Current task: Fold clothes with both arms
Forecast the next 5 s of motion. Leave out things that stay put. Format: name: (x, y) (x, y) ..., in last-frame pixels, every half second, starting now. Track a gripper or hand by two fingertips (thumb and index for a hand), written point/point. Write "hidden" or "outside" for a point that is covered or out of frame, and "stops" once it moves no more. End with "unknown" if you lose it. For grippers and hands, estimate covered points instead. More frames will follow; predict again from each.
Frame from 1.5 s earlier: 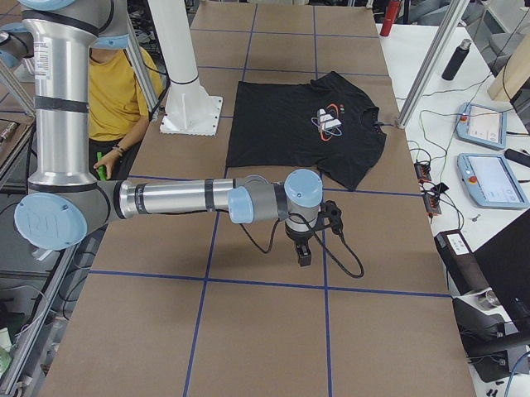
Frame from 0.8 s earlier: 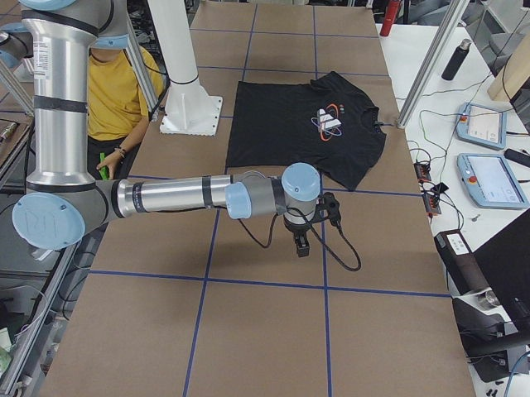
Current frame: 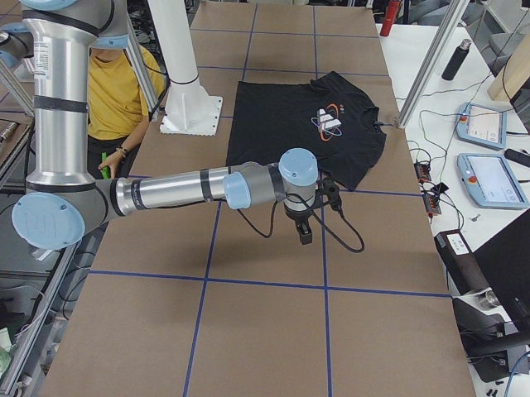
robot's right gripper: (295, 212)/(304, 238) (294, 207)/(304, 232) (300, 204)/(311, 229) (308, 197)/(318, 220) (342, 179)/(347, 200) (353, 175)/(353, 192) (352, 180)/(352, 194) (353, 182)/(352, 194) (355, 183)/(355, 191) (356, 184)/(356, 185) (351, 159)/(351, 159)

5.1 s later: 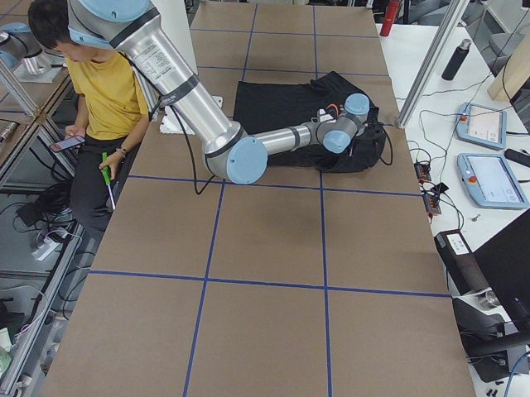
robot's left gripper: outside outside outside (327, 18)/(324, 24) (334, 48)/(330, 53) (333, 61)/(330, 66) (333, 69)/(331, 73) (332, 72)/(330, 75) (333, 73)/(333, 73) (337, 76)/(337, 76) (337, 90)/(337, 90)
robot's right gripper: (350, 154)/(350, 154) (350, 142)/(350, 142) (350, 135)/(350, 136) (341, 121)/(338, 134) (318, 129)/(314, 147) (315, 128)/(311, 147) (315, 130)/(312, 148) stops

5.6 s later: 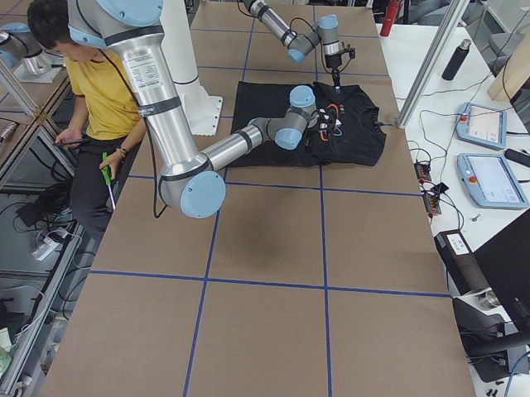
robot's left gripper: (337, 93)/(337, 95) (331, 84)/(331, 87) (323, 75)/(323, 77) (325, 74)/(325, 76) (327, 73)/(326, 75) (327, 73)/(326, 75) (326, 73)/(326, 75) (312, 71)/(313, 72) (272, 68)/(275, 70) (245, 76)/(249, 79) (240, 80)/(243, 83)
robot's right gripper: (315, 133)/(311, 152) (303, 135)/(297, 153) (265, 146)/(254, 163) (241, 154)/(229, 168) (235, 157)/(224, 171) (231, 159)/(222, 171) (227, 164)/(225, 166) (226, 158)/(226, 158) (226, 154)/(226, 154) stops

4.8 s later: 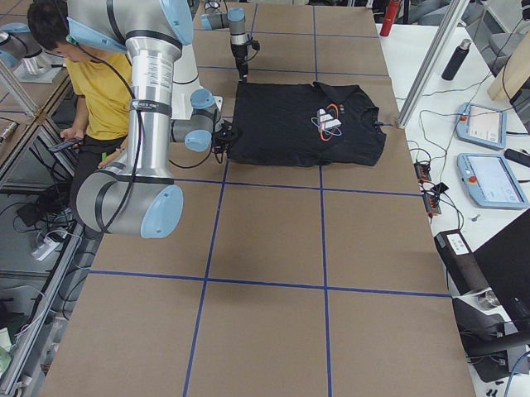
black T-shirt: (305, 125) (305, 125) (304, 124) (304, 123) (303, 123) (297, 118) (301, 118) (310, 120) (318, 122) (322, 122) (326, 122)
green-handled reacher stick: (108, 180) (108, 180) (108, 180) (108, 180) (108, 180) hidden hidden hidden (105, 182) (100, 187) (96, 192)
human hand on the left: (62, 137)/(65, 144) (63, 135)/(66, 142) (66, 138)/(68, 144) (70, 143)/(70, 148) (74, 148)/(72, 153) (77, 140)/(74, 145) (80, 140)/(77, 145) (84, 143)/(80, 148) (87, 146)/(83, 151) (90, 148)/(86, 154) (94, 150)/(90, 158)
human hand on the right: (99, 165)/(108, 175) (99, 165)/(108, 175) outside outside outside outside outside outside (93, 164)/(108, 177) (91, 159)/(103, 174) (90, 154)/(99, 172)
robot's left gripper: (241, 80)/(244, 82) (240, 82)/(241, 83) (238, 82)/(240, 84) (238, 83)/(239, 83) (235, 77)/(236, 77) (232, 59)/(232, 59) (250, 55)/(250, 55) (275, 56)/(275, 56) (301, 59)/(301, 59) (321, 62)/(321, 62) (331, 64)/(331, 64)
robot's right gripper: (228, 153)/(228, 153) (228, 152)/(228, 152) (228, 152)/(228, 152) (228, 152)/(228, 152) (227, 147)/(227, 147) (219, 134)/(219, 134) (233, 127)/(233, 127) (273, 123)/(273, 123) (304, 134)/(304, 134) (324, 138)/(324, 138) (330, 139)/(330, 139)

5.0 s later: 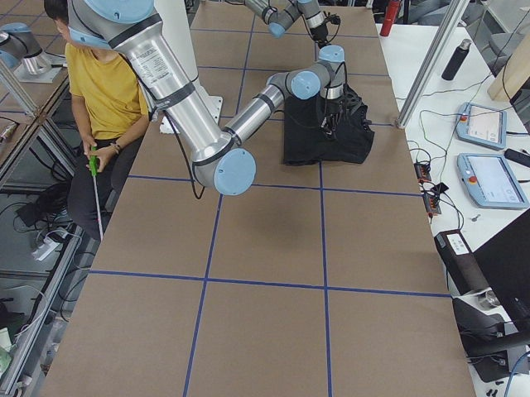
green-handled reacher stick: (96, 192) (98, 190) (98, 189) (98, 188) (98, 187) (97, 189) (97, 191) (101, 186) (104, 182) stops
robot's left gripper: (330, 64)/(330, 64) (335, 71)/(335, 71) (336, 75)/(337, 75) (338, 76)/(338, 76) (339, 76)/(339, 76) (340, 75)/(341, 76) (342, 72)/(345, 73) stops
robot's right gripper: (330, 138)/(330, 138) (337, 146)/(337, 146) (340, 153)/(340, 153) (341, 156)/(341, 156) (342, 157)/(342, 157) (348, 150)/(342, 158) (340, 146)/(332, 154) (307, 150)/(296, 159) (295, 151)/(284, 160) (291, 151)/(281, 160) (290, 155)/(282, 162)

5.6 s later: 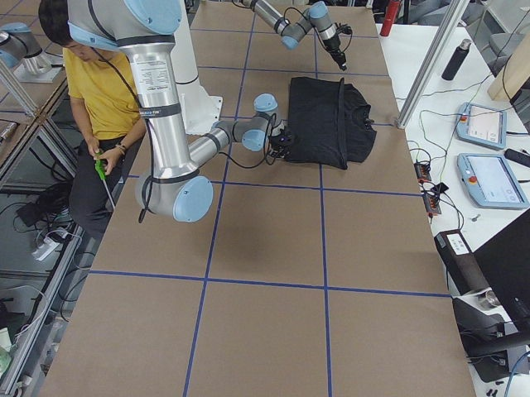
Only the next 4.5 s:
black T-shirt: (329, 122) (309, 128) (290, 133) (271, 139) (270, 139) (270, 139) (272, 138) (276, 135) (280, 132) (282, 131)
human hand on the right: (97, 158)/(107, 175) (97, 158)/(106, 174) (96, 158)/(106, 173) (96, 158)/(105, 172) (95, 157)/(105, 171) (95, 157)/(104, 170) (97, 158)/(104, 170) (101, 158)/(105, 170) (105, 159)/(107, 169) (108, 160)/(108, 169)
robot's left gripper: (341, 70)/(344, 71) (342, 69)/(344, 70) (335, 66)/(337, 67) (319, 63)/(321, 63) (291, 80)/(294, 81) (279, 88)/(282, 90) (278, 89)/(280, 91) (278, 88)/(278, 88) (288, 84)/(288, 84) (334, 83)/(334, 83)
robot's right gripper: (286, 158)/(285, 159) (270, 155)/(270, 155) (217, 138)/(217, 138) (207, 132)/(200, 136) (233, 120)/(217, 131) (238, 118)/(222, 130) (239, 117)/(223, 130) (239, 120)/(223, 132) (241, 120)/(225, 132) (247, 116)/(231, 129)

